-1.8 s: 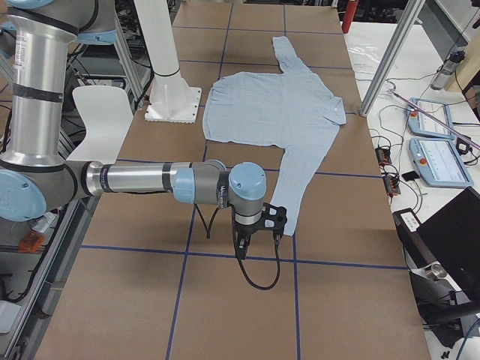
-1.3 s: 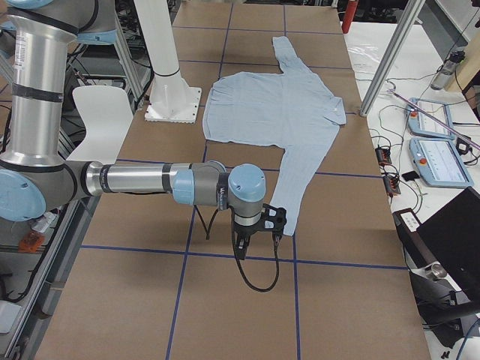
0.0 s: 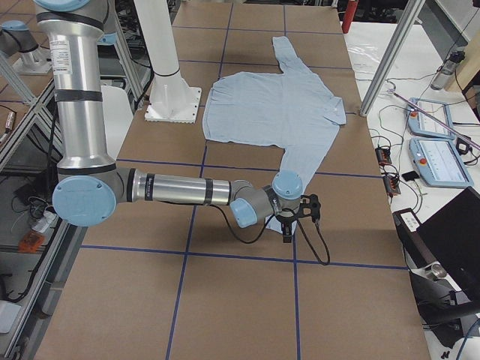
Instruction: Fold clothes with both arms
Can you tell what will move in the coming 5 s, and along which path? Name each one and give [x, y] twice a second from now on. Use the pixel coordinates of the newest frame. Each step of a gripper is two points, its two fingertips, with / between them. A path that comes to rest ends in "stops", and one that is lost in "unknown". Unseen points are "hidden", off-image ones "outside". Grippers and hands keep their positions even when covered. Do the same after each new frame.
light blue shirt: [281, 122] [281, 122] [281, 122] [281, 122] [281, 122] [281, 121] [280, 117] [279, 114] [278, 111] [276, 108] [275, 107]
robot's right gripper: [284, 215]/[286, 238] [280, 210]/[282, 231] [276, 213]/[278, 232] [275, 217]/[276, 234] [276, 225]/[276, 229] [277, 225]/[277, 225] [285, 195]/[285, 195] [305, 131]/[305, 131] [307, 84]/[307, 84] [296, 67]/[296, 67] [292, 78]/[292, 78]

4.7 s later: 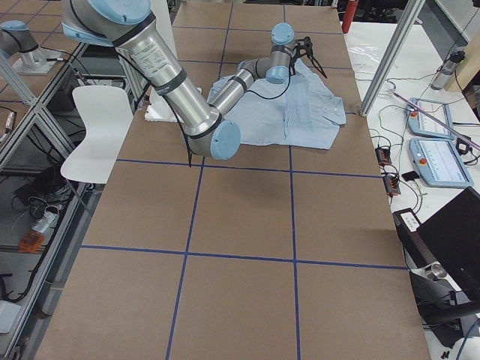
robot's left gripper: outside outside outside/[281, 0] outside/[283, 4] [282, 18]/[283, 23] [282, 28]/[283, 33] [284, 31]/[285, 36] [284, 34]/[285, 38] stops
robot's right gripper: [292, 70]/[292, 70] [294, 78]/[294, 78] [291, 66]/[293, 72] [288, 62]/[292, 74] [289, 65]/[292, 77] [291, 74]/[294, 87] [291, 78]/[294, 90] [291, 81]/[294, 93] stops

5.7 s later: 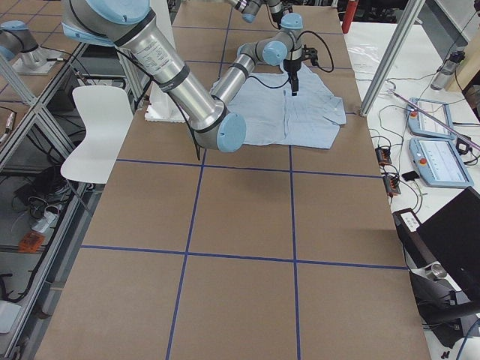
robot's left gripper: [283, 35]/[283, 39] [283, 36]/[283, 39] [283, 37]/[283, 38] [284, 38]/[284, 38] [289, 36]/[289, 36] [298, 32]/[298, 32] [293, 42]/[293, 42] [296, 46]/[296, 46] [307, 51]/[308, 51] [315, 49]/[315, 49] [315, 50]/[315, 50]
robot's right gripper: [291, 83]/[294, 96] [290, 85]/[294, 98] [290, 87]/[294, 100] [292, 90]/[295, 103] [295, 108]/[299, 121] [297, 135]/[302, 150] [298, 155]/[305, 171] [298, 158]/[305, 175] stops

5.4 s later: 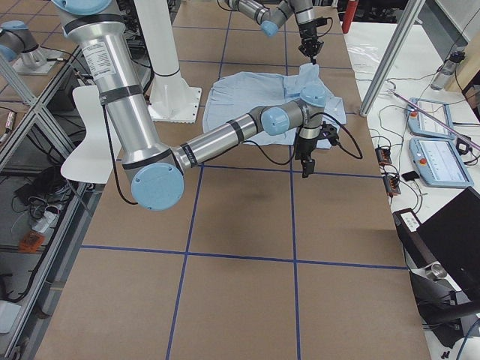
robot's left gripper: [313, 66]/[313, 66] [301, 93]/[301, 93] [294, 105]/[295, 105] [296, 108]/[296, 108] [292, 108]/[299, 107] [281, 97]/[289, 96] [264, 69]/[269, 71] [254, 53]/[257, 56] stops
robot's right gripper: [297, 160]/[304, 177] [298, 158]/[305, 175] [298, 158]/[305, 175] [299, 158]/[305, 174] [299, 159]/[306, 175] [287, 153]/[292, 170] [258, 139]/[259, 156] [236, 130]/[235, 146] [219, 128]/[218, 143] [214, 131]/[213, 143] [212, 135]/[211, 142]

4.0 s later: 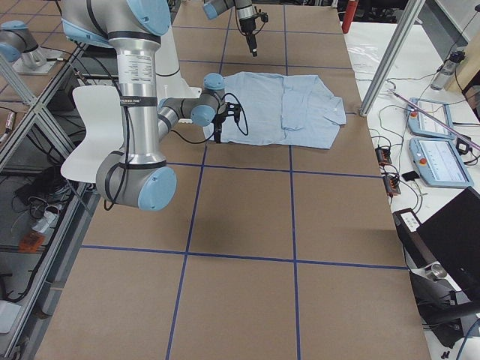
robot's left gripper: [252, 53]/[255, 57] [252, 53]/[255, 57] [252, 53]/[255, 57] [252, 53]/[255, 57] [252, 53]/[255, 57] [251, 54]/[254, 59] [232, 63]/[235, 70] [224, 71]/[227, 78] [225, 73]/[228, 79] [226, 75]/[228, 81] [226, 77]/[228, 81]
robot's right gripper: [220, 128]/[219, 142] [214, 131]/[213, 143] [212, 134]/[212, 142] [210, 137]/[210, 144] [210, 139]/[210, 141] [211, 135]/[211, 135] [213, 126]/[213, 126] [217, 125]/[217, 125] stops

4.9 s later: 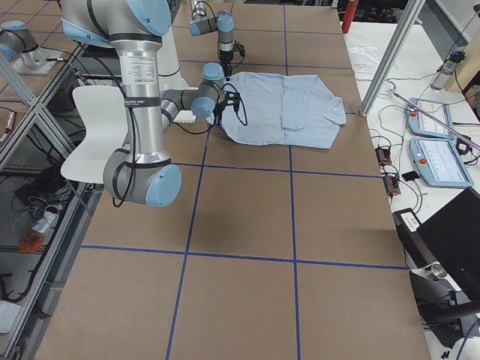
light blue shirt: [275, 110] [276, 110] [277, 110] [278, 109] [279, 109] [280, 108] [281, 108] [283, 108] [285, 108] stops
robot's left gripper: [226, 77]/[228, 81] [227, 79]/[227, 80] [229, 76]/[229, 76] [233, 74]/[233, 74] [234, 71]/[234, 71] [232, 64]/[232, 64] [232, 63]/[232, 63] [235, 61]/[235, 61] [237, 59]/[237, 59] [240, 58]/[240, 58] [250, 57]/[250, 57]
robot's right gripper: [220, 124]/[220, 124] [220, 124]/[220, 124] [222, 124]/[222, 124] [227, 122]/[227, 122] [228, 121]/[228, 121] [229, 121]/[229, 121] [233, 121]/[233, 121] [237, 121]/[237, 121] [240, 122]/[240, 122] [247, 121]/[247, 121] [256, 115]/[256, 115]

